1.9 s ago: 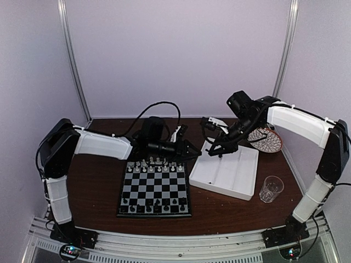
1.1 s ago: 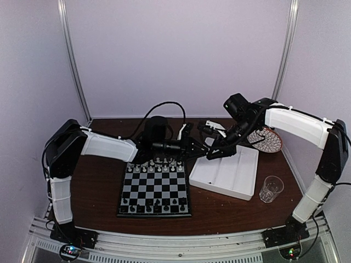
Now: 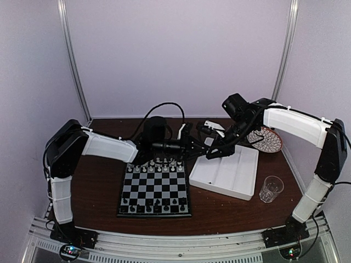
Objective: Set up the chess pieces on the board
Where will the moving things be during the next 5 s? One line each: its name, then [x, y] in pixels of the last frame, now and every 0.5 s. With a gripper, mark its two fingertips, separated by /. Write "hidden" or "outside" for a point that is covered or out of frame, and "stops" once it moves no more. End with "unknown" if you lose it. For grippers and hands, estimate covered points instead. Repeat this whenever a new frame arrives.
black chess rook: [207, 153] [206, 153] hidden hidden hidden hidden hidden hidden hidden [123, 207] [123, 207]
robot's left gripper: [206, 153]/[208, 149] [206, 152]/[207, 151] [206, 152]/[206, 152] [180, 150]/[181, 150] [149, 176]/[150, 176] [131, 186]/[132, 186] [132, 192]/[133, 192] [134, 195]/[135, 196] stops
robot's right gripper: [208, 157]/[208, 156] [207, 156]/[208, 154] [207, 156]/[208, 153] [234, 151]/[236, 146] [234, 158]/[237, 154] [233, 159]/[236, 155] stops

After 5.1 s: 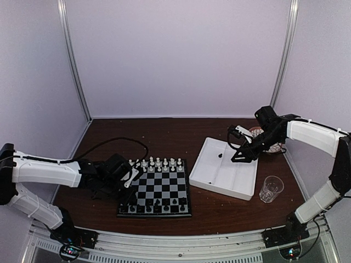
black chess pawn: [220, 156] [220, 156] [220, 156] [220, 156] [220, 156] [220, 156] [220, 155] [218, 154] [214, 150] [211, 145] [214, 137]
robot's left gripper: [134, 197]/[135, 198] [132, 198]/[135, 200] [131, 191]/[136, 195] [132, 150]/[142, 156] [132, 153]/[141, 158] [133, 152]/[142, 157] [134, 152]/[143, 157] [134, 153]/[143, 157] [142, 154]/[150, 158] [186, 141]/[193, 142] [204, 145]/[210, 151]
robot's right gripper: [232, 160]/[235, 156] [232, 160]/[235, 156] [232, 160]/[235, 155] [221, 155]/[224, 152] [219, 156]/[222, 152] [221, 158]/[223, 153] [222, 157]/[223, 154] [219, 154]/[219, 153] [213, 148]/[213, 147] [213, 144]/[213, 144] [215, 137]/[215, 138]

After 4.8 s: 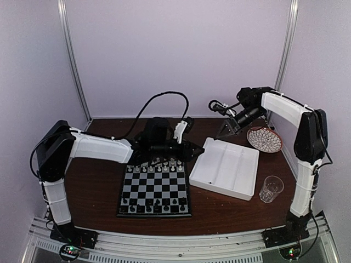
black chess pawn: [215, 139] [212, 135] [212, 134] [214, 135] [218, 150] [218, 162] [218, 158] [218, 159] [217, 160] [215, 159] [212, 157]
robot's left gripper: [197, 147]/[204, 151] [207, 142]/[213, 148] [212, 132]/[216, 136] [211, 131]/[218, 137] [178, 136]/[187, 144] [160, 138]/[170, 141] [192, 142]/[196, 138] [210, 145]/[212, 141] [212, 156]/[214, 151] [214, 156]/[216, 151] [215, 156]/[216, 152]
robot's right gripper: [217, 138]/[217, 138] [216, 133]/[216, 134] [215, 131]/[215, 132] [215, 131]/[215, 132] [218, 152]/[219, 152] [219, 166]/[220, 166] [220, 156]/[220, 155] [220, 163]/[220, 162] [219, 162]/[219, 160] [218, 160]/[218, 159] [216, 158]/[216, 157]

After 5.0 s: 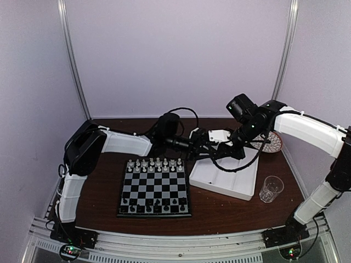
black chess pawn: [212, 157] [211, 157] [211, 154] [206, 157] [180, 163] [162, 186] [154, 185] [147, 184] [144, 185] [143, 189] [143, 193]
robot's left gripper: [215, 156]/[216, 153] [215, 156]/[216, 153] [216, 153]/[216, 151] [209, 152]/[210, 152] [178, 169]/[179, 169] [161, 183]/[162, 184] [147, 184]/[148, 185] [142, 181]/[143, 182] [143, 180]/[144, 181] [142, 186]/[143, 186] [142, 191]/[143, 192]
robot's right gripper: [216, 158]/[216, 157] [216, 157]/[216, 156] [216, 154]/[216, 152] [231, 148]/[231, 143] [235, 160]/[237, 156] [234, 160]/[236, 155] [233, 161]/[235, 157] [233, 162]/[235, 158] [234, 162]/[236, 157] [234, 163]/[236, 158] [234, 165]/[236, 161]

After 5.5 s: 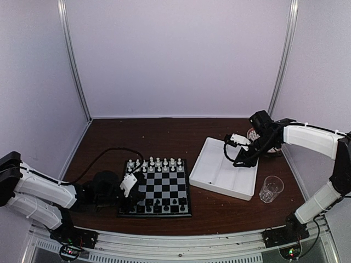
black chess piece: [210, 183] [210, 183] [210, 183] [210, 183] [210, 183] [210, 183] [210, 183] [210, 183] [210, 183] [217, 195] [218, 196]
white plastic tray: [225, 168] [225, 168] [225, 168] [225, 168] [225, 168] [225, 168] [225, 168] [225, 168] [225, 168] [228, 175] [229, 175]
robot's left gripper: [144, 195]/[144, 196] [144, 196]/[145, 197] [145, 197]/[145, 198] [144, 196]/[145, 198] [143, 197]/[144, 199] [143, 196]/[145, 199] [144, 194]/[147, 198] [146, 159]/[156, 167] [145, 156]/[155, 164] [144, 159]/[155, 167] [145, 161]/[155, 170]
robot's right gripper: [234, 165]/[236, 161] [234, 166]/[236, 161] [234, 166]/[236, 162] [234, 166]/[236, 162] [234, 166]/[236, 162] [234, 166]/[236, 162] [234, 167]/[236, 162] [228, 160]/[230, 156] [212, 179]/[213, 174] [219, 196]/[219, 189] [212, 195]/[211, 188]

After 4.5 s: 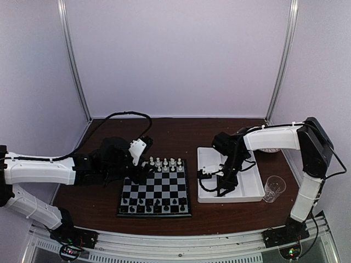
robot's left gripper: [145, 160]/[155, 168] [145, 161]/[155, 170] [142, 156]/[152, 164] [142, 154]/[152, 161] [142, 154]/[152, 161] [141, 153]/[151, 160] [140, 153]/[151, 160] [141, 154]/[151, 161] stops
robot's right gripper: [219, 196]/[219, 188] [211, 195]/[211, 187] [209, 183]/[210, 177] [205, 199]/[204, 192] [217, 198]/[215, 191] [219, 205]/[214, 197] [215, 195]/[212, 186] [217, 184]/[216, 176] [227, 206]/[224, 198] [221, 200]/[221, 200] [220, 200]/[220, 200]

